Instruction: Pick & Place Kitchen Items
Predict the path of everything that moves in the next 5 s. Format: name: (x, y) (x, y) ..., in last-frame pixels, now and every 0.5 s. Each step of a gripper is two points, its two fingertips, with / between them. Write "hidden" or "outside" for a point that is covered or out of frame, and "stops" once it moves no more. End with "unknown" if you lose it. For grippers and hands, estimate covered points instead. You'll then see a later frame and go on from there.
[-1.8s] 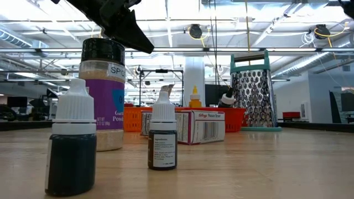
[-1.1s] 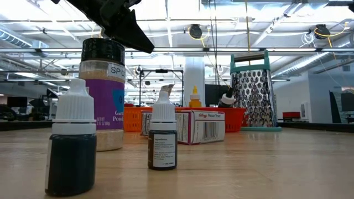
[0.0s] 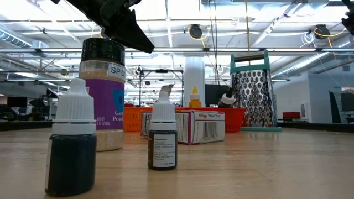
red Froot Loops cereal box: hidden (315, 54) (238, 33) (210, 37) (193, 47) (189, 64) (193, 83) (200, 97) (200, 100) (198, 106) (198, 108)
robot's right gripper: outside (340, 21)/(340, 21) (253, 10)/(253, 10) (219, 41)/(219, 41) (203, 41)/(203, 41) (201, 59)/(201, 59) (205, 81)/(205, 81) (210, 88)/(210, 88) (210, 87)/(211, 88) (206, 85)/(208, 89) (199, 45)/(201, 49)

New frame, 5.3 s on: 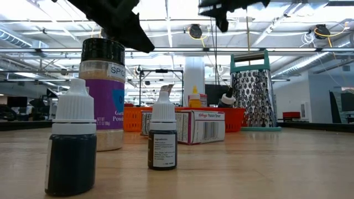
green cereal box: hidden hidden hidden hidden hidden hidden hidden (127, 78) (144, 84) (162, 90) (178, 97)
robot's left gripper: (151, 51)/(154, 49) (119, 66)/(123, 67) (118, 70)/(118, 74) (117, 81)/(117, 87) (116, 89)/(116, 94) (116, 91)/(116, 92) (118, 84)/(118, 84) (132, 57)/(132, 57) (154, 50)/(154, 50) (168, 68)/(168, 68) (180, 79)/(180, 80)
robot's right gripper: (199, 6)/(199, 12) (212, 13)/(211, 20) (217, 50)/(215, 57) (223, 35)/(219, 43) (221, 37)/(217, 44) (221, 37)/(218, 44) (221, 36)/(217, 44) (221, 37)/(218, 45) (219, 40)/(216, 47) stops

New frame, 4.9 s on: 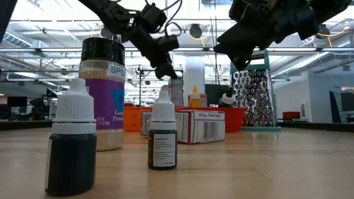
green cereal box: (176, 95) (188, 102) (197, 105) stops
robot's left gripper: (178, 77)/(178, 77) (191, 84)/(191, 84) (193, 90)/(193, 90) (172, 72)/(172, 72) (132, 72)/(132, 72) (108, 69)/(107, 69) (92, 81)/(88, 85) (91, 89)/(87, 95) (89, 91)/(89, 92) (98, 79)/(98, 79) (94, 71)/(93, 72)
robot's right gripper: (218, 40)/(216, 48) (216, 44)/(214, 51) (217, 47)/(215, 53) (218, 48)/(216, 55) (221, 53)/(219, 59) (221, 47)/(219, 54) (218, 37)/(215, 45) stops

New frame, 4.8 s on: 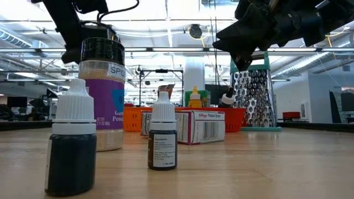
robot's left gripper: (96, 75)/(96, 75) (92, 73)/(92, 75) (88, 79)/(89, 79) (85, 85)/(86, 84) (82, 95)/(83, 95) (84, 95)/(85, 95) (81, 108)/(80, 110) (81, 118)/(79, 123) (78, 126)/(77, 126) (78, 112)/(78, 112) (105, 68)/(105, 68)

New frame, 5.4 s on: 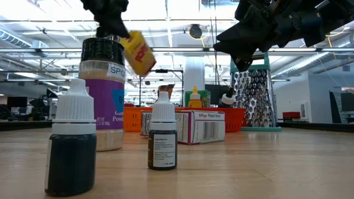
red Froot Loops cereal box: (201, 108) (201, 108) (201, 108) (201, 108) (202, 108) (206, 107) (210, 107) stops
yellow Corn Pops cereal box: (137, 53) (151, 53) (164, 71) (173, 84) (177, 89) (181, 97) (185, 105) (188, 107) stops
robot's left gripper: (130, 39)/(130, 39) (144, 38)/(144, 38) (159, 63)/(159, 63) (167, 76)/(167, 76) (171, 73)/(171, 73) (180, 78)/(181, 77) (183, 89)/(184, 86) (185, 79)/(187, 72) (147, 75)/(150, 72) (129, 73)/(130, 74) (122, 82)/(133, 79)

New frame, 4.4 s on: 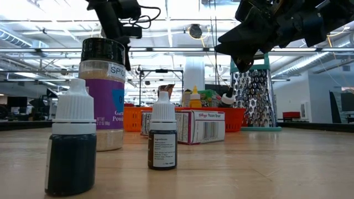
dark red package: (125, 114) (125, 114) (125, 114) (125, 114) (125, 114) (125, 114) (125, 114) (125, 114) (123, 112) (124, 101) (125, 90)
robot's left gripper: (130, 71)/(130, 72) (122, 81)/(131, 78) (121, 97)/(136, 94) (119, 103)/(135, 101) (116, 103)/(132, 102) (117, 111)/(134, 110) (116, 116)/(133, 116) (118, 115)/(134, 115) (120, 115)/(131, 115) (113, 114)/(123, 115) (113, 91)/(123, 91)

